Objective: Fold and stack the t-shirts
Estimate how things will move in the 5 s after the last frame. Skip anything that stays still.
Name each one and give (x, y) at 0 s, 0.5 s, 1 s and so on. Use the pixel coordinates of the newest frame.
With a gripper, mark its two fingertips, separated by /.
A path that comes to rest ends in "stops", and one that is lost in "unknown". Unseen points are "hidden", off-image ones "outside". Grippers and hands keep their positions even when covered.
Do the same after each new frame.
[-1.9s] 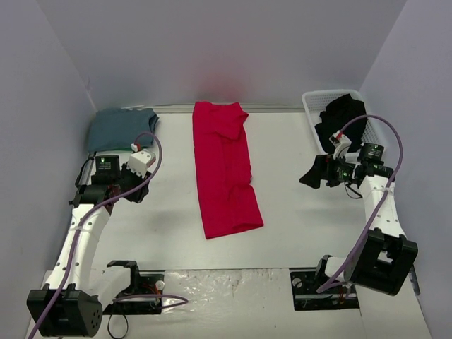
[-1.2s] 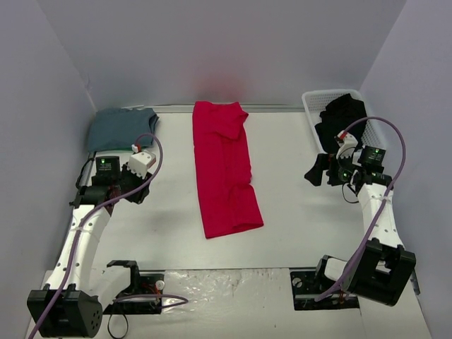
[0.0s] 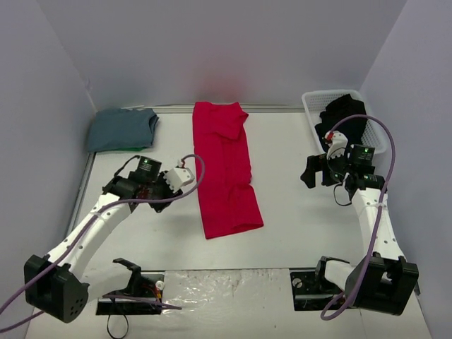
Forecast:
robot's left gripper: (163, 196)/(168, 203) (195, 215)/(196, 223) (209, 225)/(209, 232) (210, 230)/(211, 237) (210, 234)/(210, 240) (209, 234)/(209, 235) (207, 229)/(208, 230) (203, 225)/(204, 226) (201, 223)/(201, 224) stops
robot's right gripper: (301, 177)/(324, 170) (304, 178)/(327, 172) (305, 178)/(328, 174) (306, 178)/(330, 174) (307, 178)/(331, 174) (307, 178)/(331, 174) (296, 180)/(317, 168) (288, 201)/(295, 175) (260, 226)/(254, 202) (251, 234)/(247, 220) (250, 237)/(246, 225)

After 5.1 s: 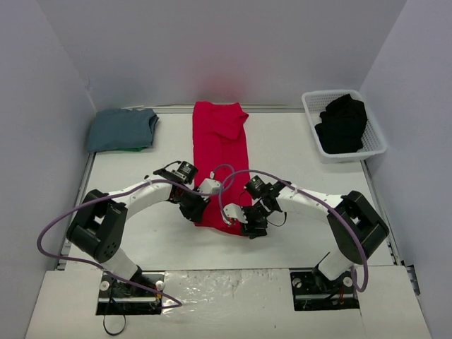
robot's left gripper: (200, 221)/(200, 222) (199, 220)/(199, 221) (199, 218)/(199, 219) (200, 221)/(200, 222) (200, 229)/(200, 230) (201, 234)/(201, 235) (200, 232)/(200, 233) (201, 217)/(201, 218) (201, 196)/(201, 197) (199, 179)/(200, 181) (199, 171)/(199, 172)
robot's right gripper: (250, 238)/(246, 226) (244, 229)/(244, 226) (252, 226)/(251, 225) (256, 223)/(256, 221) (257, 226)/(256, 224) (260, 229)/(260, 227) (261, 223)/(261, 221) (259, 211)/(259, 209) (256, 191)/(255, 189) (253, 175)/(252, 173) (250, 163)/(250, 162)

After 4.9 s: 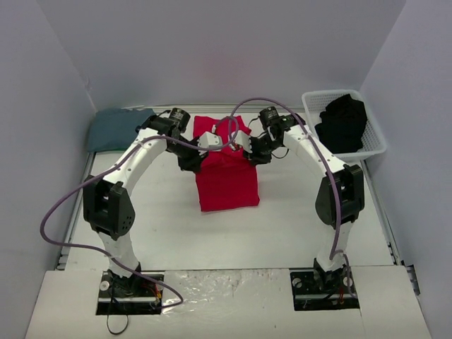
red t-shirt: (225, 164) (224, 162) (224, 162) (224, 162) (224, 162) (224, 162) (224, 162) (224, 162) (222, 166) (220, 169) (219, 171)
robot's left gripper: (199, 171)/(199, 172) (200, 168)/(200, 169) (200, 166)/(200, 168) (199, 153)/(202, 163) (199, 186)/(201, 198) (203, 196)/(204, 209) (204, 200)/(205, 212) (205, 202)/(206, 213) (203, 206)/(204, 213) (196, 210)/(196, 212) (197, 214)/(197, 215)
robot's right gripper: (251, 165)/(251, 163) (247, 160)/(247, 158) (246, 163)/(246, 157) (249, 164)/(248, 153) (260, 178)/(259, 166) (268, 204)/(268, 192) (270, 201)/(270, 190) (270, 204)/(271, 193) (270, 204)/(271, 193) (266, 208)/(266, 196) (252, 215)/(251, 207)

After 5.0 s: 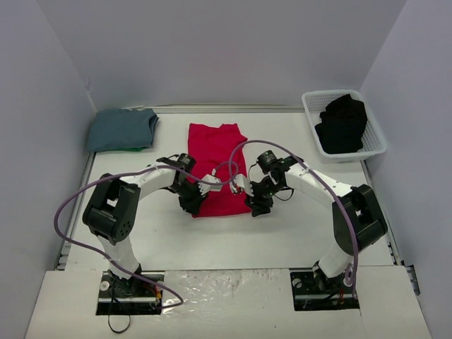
red t-shirt: (219, 171) (218, 171) (218, 171) (217, 172) (215, 173) (218, 177) (221, 186) (225, 195) (227, 197) (228, 193) (227, 193)
robot's left gripper: (197, 214)/(197, 215) (197, 214)/(197, 215) (197, 214)/(198, 215) (197, 215)/(197, 216) (197, 218)/(197, 219) (194, 219)/(195, 220) (191, 228)/(191, 229) (194, 227)/(194, 228) (195, 216)/(195, 217) (193, 206)/(193, 207) (192, 195)/(192, 196)
robot's right gripper: (252, 215)/(251, 207) (249, 214)/(248, 207) (246, 215)/(245, 208) (245, 217)/(243, 211) (243, 211)/(243, 210) (250, 212)/(250, 210) (254, 220)/(254, 218) (260, 225)/(260, 223) (259, 218)/(258, 216) (257, 202)/(256, 200) (254, 184)/(254, 182)

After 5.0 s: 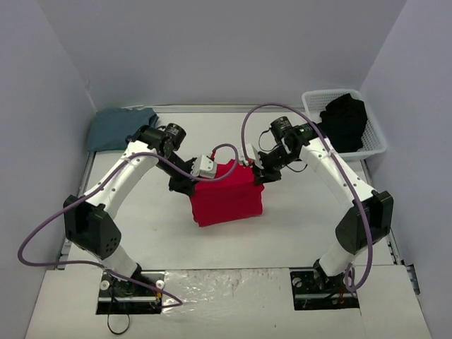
red t-shirt: (227, 193) (226, 189) (226, 185) (226, 180) stops
robot's left gripper: (192, 195)/(192, 197) (193, 181)/(193, 182) (197, 170)/(196, 171) (196, 168)/(196, 169) (196, 170)/(196, 171) (190, 159)/(191, 163) (175, 148)/(179, 153) (158, 164)/(163, 168) (153, 171)/(158, 176) stops
robot's right gripper: (255, 185)/(254, 183) (251, 170)/(251, 169) (250, 159)/(250, 157) (245, 157)/(245, 156) (243, 156)/(243, 153) (246, 153)/(247, 145) (254, 136)/(255, 134) (254, 178)/(254, 177) (256, 192)/(257, 191) (247, 182)/(247, 181) (245, 191)/(245, 190)

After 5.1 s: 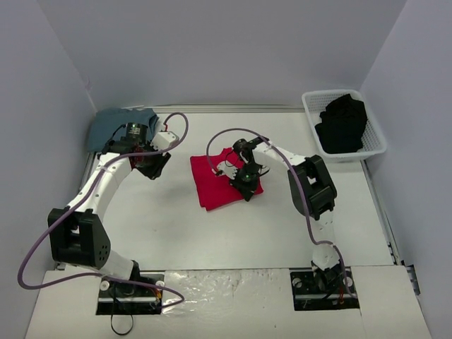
red t-shirt: (225, 177) (225, 177) (225, 177) (225, 177) (225, 177) (225, 177) (225, 177) (225, 177) (227, 172) (230, 166) (227, 167)
robot's left gripper: (153, 170)/(159, 175) (152, 168)/(160, 174) (149, 170)/(159, 177) (147, 167)/(158, 174) (135, 173)/(155, 175) (144, 178)/(159, 172) (143, 176)/(158, 170) (144, 175)/(158, 169) (148, 178)/(160, 170) (161, 183)/(169, 169) (194, 179)/(201, 165)
robot's right gripper: (246, 201)/(247, 200) (246, 195)/(246, 194) (239, 185)/(240, 184) (239, 190)/(240, 188) (221, 182)/(222, 171) (220, 209)/(219, 197) (213, 215)/(212, 202) (212, 210)/(211, 203) (211, 200)/(211, 198) (208, 183)/(208, 181) (210, 191)/(210, 189)

